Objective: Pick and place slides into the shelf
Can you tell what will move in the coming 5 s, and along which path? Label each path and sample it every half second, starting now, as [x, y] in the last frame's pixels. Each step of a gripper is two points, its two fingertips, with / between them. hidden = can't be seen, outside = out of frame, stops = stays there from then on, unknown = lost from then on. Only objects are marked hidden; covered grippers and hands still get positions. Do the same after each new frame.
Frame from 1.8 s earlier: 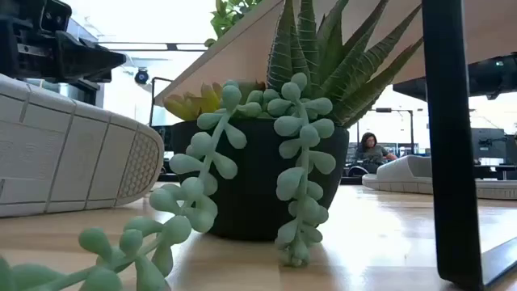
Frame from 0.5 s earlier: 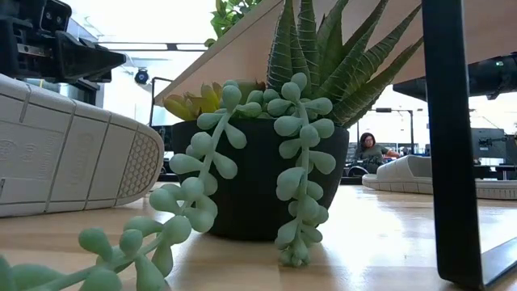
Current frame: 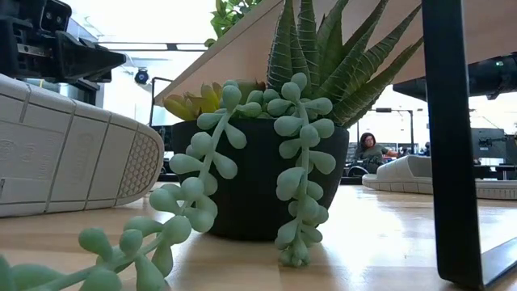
left gripper: [126, 58]/[124, 61] [126, 58]/[124, 61] [126, 57]/[124, 61] [125, 57]/[124, 61] [127, 57]/[125, 62] [128, 57]/[126, 62] [125, 30]/[123, 34] outside outside outside outside

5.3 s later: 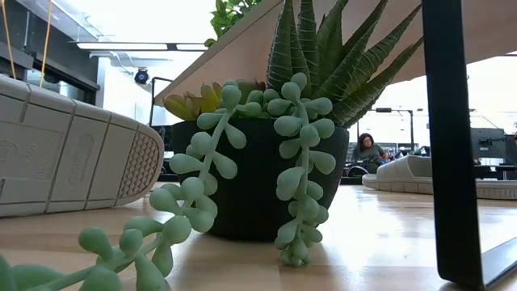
left gripper: outside outside outside [143, 49]/[141, 48] [121, 73]/[122, 71] [99, 96]/[102, 95] [96, 112]/[101, 111] [94, 126]/[102, 125] [96, 133]/[108, 133] [92, 147]/[109, 147] [93, 153]/[111, 152]

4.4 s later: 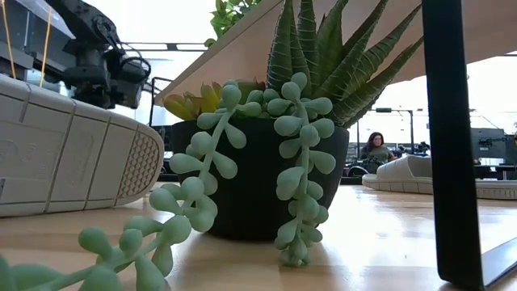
black slide sandal: hidden hidden hidden hidden hidden hidden [105, 123] [111, 34] [148, 0] hidden hidden
left gripper: [91, 145]/[109, 145] [93, 151]/[110, 151] [94, 157]/[112, 156] [95, 163]/[113, 162] [98, 163]/[109, 162] [99, 149]/[104, 148] [97, 115]/[102, 114] [97, 28]/[102, 27] outside outside outside

